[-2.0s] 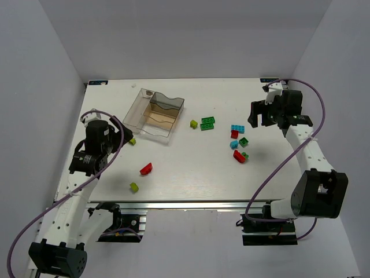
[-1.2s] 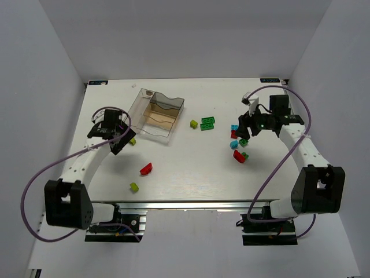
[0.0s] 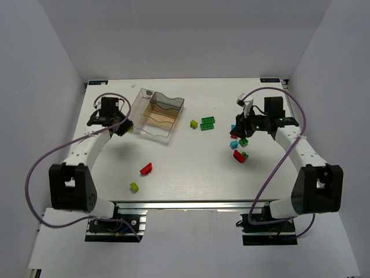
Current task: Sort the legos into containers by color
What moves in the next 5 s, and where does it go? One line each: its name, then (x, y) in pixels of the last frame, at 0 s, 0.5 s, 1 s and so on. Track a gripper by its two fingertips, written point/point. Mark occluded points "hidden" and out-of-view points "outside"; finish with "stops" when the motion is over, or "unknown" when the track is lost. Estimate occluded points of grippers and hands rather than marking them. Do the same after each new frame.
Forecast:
lime green brick: (129, 129) (138, 109) (139, 113) (140, 115) (140, 115) (140, 115) (140, 115) (140, 115) hidden (140, 115) (140, 115)
lime green brick: (194, 124) (194, 124) (194, 124) hidden hidden hidden (156, 93) (135, 107) (135, 121) stops
long green brick: (207, 126) (207, 126) (207, 126) (207, 126) (208, 130) (209, 135) (209, 135) hidden hidden (209, 135) (209, 135)
left gripper: (123, 134)/(132, 125) (132, 113)/(140, 106) (125, 114)/(140, 103) (118, 134)/(137, 120) (116, 167)/(136, 150) (116, 188)/(136, 170) (118, 192)/(137, 173) (118, 195)/(137, 174) (119, 195)/(138, 175) (127, 193)/(138, 181) (129, 187)/(138, 178)
right gripper: (232, 135)/(246, 137) (212, 129)/(226, 124) (207, 126)/(220, 121) (199, 129)/(209, 126) (193, 130)/(202, 129) (184, 117)/(191, 117) (156, 97)/(162, 96) (134, 111)/(140, 108) (132, 117)/(142, 123) (143, 108)/(153, 116) (188, 98)/(201, 108)

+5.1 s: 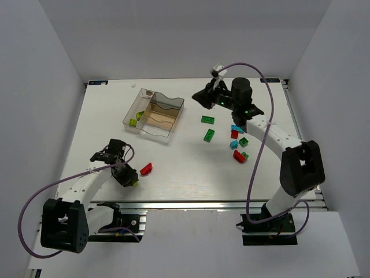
lime green brick: (134, 183) (131, 125) (134, 117) stops
long blue brick: (238, 129) (238, 129) (238, 129) (238, 129) (238, 129) (238, 129) (238, 129) (218, 122) (169, 107) (156, 119) (160, 133)
left gripper: (129, 186)/(138, 178) (126, 130)/(135, 121) (125, 117)/(141, 106) (125, 122)/(139, 113) (129, 152)/(149, 142) (130, 158)/(150, 147) (130, 158)/(150, 147) (132, 156)/(152, 146) (132, 155)/(152, 145) (132, 153)/(151, 142) (135, 146)/(154, 135)
right gripper: (193, 97)/(206, 108) (226, 121)/(237, 128) (227, 130)/(237, 133) (227, 129)/(239, 128) (234, 128)/(245, 126) (240, 122)/(248, 133) (233, 122)/(240, 134) (214, 118)/(221, 127) (169, 111)/(176, 112) (156, 123)/(165, 123) (159, 128)/(170, 129)

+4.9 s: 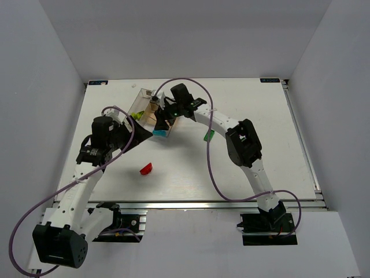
small blue brick: hidden (234, 144) (234, 144) hidden hidden hidden (159, 114) hidden (160, 129) stops
left gripper: (133, 146)/(153, 134) (153, 144)/(169, 136) (176, 141)/(192, 137) (174, 148)/(190, 144) (172, 149)/(187, 145) (158, 156)/(173, 148) (132, 176)/(158, 159) (134, 182)/(159, 161) (137, 183)/(158, 159) (141, 180)/(153, 161) (146, 175)/(150, 162)
right gripper: (155, 129)/(166, 130) (199, 122)/(210, 122) (223, 146)/(234, 144) (231, 150)/(241, 145) (231, 150)/(239, 146) (223, 146)/(231, 142) (158, 118)/(167, 119) (159, 126)/(167, 126) (159, 127)/(168, 130) (184, 126)/(195, 128) (198, 127)/(209, 129)

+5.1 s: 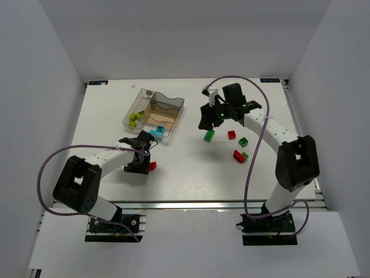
long red brick: (150, 167) (154, 142) (161, 115) (156, 118) stops
small red brick: (231, 135) (231, 135) (231, 135) (231, 135) (231, 135) (229, 135) (225, 135) (194, 121) (171, 113) (165, 116) (165, 116)
left gripper: (147, 173)/(150, 162) (147, 151)/(154, 136) (154, 120)/(164, 108) (150, 117)/(164, 103) (147, 124)/(166, 107) (153, 131)/(165, 121) (152, 137)/(164, 126) (148, 141)/(160, 129) (145, 143)/(157, 131) (148, 145)/(161, 134) (164, 147)/(177, 140)
right gripper: (199, 128)/(210, 129) (217, 122)/(228, 125) (223, 129)/(235, 131) (224, 134)/(236, 135) (229, 134)/(238, 129) (226, 134)/(234, 132) (223, 133)/(230, 132) (192, 121)/(200, 121) (170, 113)/(178, 115) (174, 113)/(184, 117) (209, 116)/(221, 119)

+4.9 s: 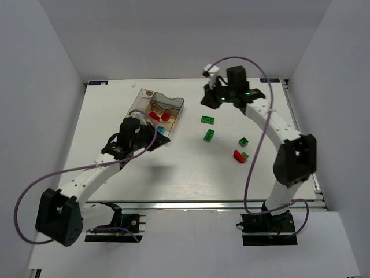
long red brick: (239, 156) (239, 156) (239, 156) (238, 155) (228, 147) (199, 122) (199, 117) (197, 132) (195, 145) (193, 148) (192, 144)
small green brick: (245, 156) (245, 156) (245, 156) (244, 155) (239, 148) hidden (199, 110) (197, 122) (196, 134) (194, 138) (193, 135)
left gripper: (156, 148)/(170, 140) (186, 146)/(196, 141) (181, 151)/(192, 146) (178, 153)/(189, 148) (177, 150)/(189, 144) (179, 135)/(187, 129) (171, 121)/(176, 114) (181, 117)/(187, 112) (186, 113)/(193, 108) (184, 120)/(193, 116) (182, 130)/(196, 127)
right gripper: (202, 104)/(214, 108) (231, 154)/(242, 152) (234, 158)/(244, 154) (232, 158)/(243, 154) (223, 148)/(232, 145) (195, 121)/(200, 129) (195, 113)/(195, 122) (192, 128)/(195, 136) (191, 141)/(195, 149) (190, 145)/(195, 152) (188, 142)/(195, 149)

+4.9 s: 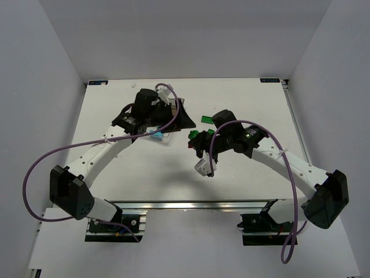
long red brick: (192, 144) (191, 144) (192, 144) (192, 145) (191, 145) (190, 145) (192, 146) (198, 149) hidden (199, 126) (202, 122)
small green brick: (193, 135) (193, 135) (193, 136) (193, 136) (192, 136) (191, 136) (190, 134) (185, 128) (171, 112) (172, 97) hidden
left gripper: (182, 129)/(196, 126) (186, 134)/(198, 132) (187, 135)/(198, 133) (187, 136)/(198, 134) (186, 135)/(197, 134) (186, 135)/(197, 134) (185, 134)/(195, 132) (181, 127)/(191, 125) (167, 114)/(176, 109) (168, 97)/(176, 94) (164, 95)/(172, 92)
right gripper: (188, 142)/(195, 149) (188, 142)/(194, 148) (188, 143)/(195, 149) (188, 143)/(195, 150) (188, 143)/(194, 149) (187, 143)/(193, 149) (188, 145)/(195, 149) (194, 151)/(201, 147) (200, 132)/(205, 138) (198, 130)/(204, 126) (200, 126)/(206, 121)

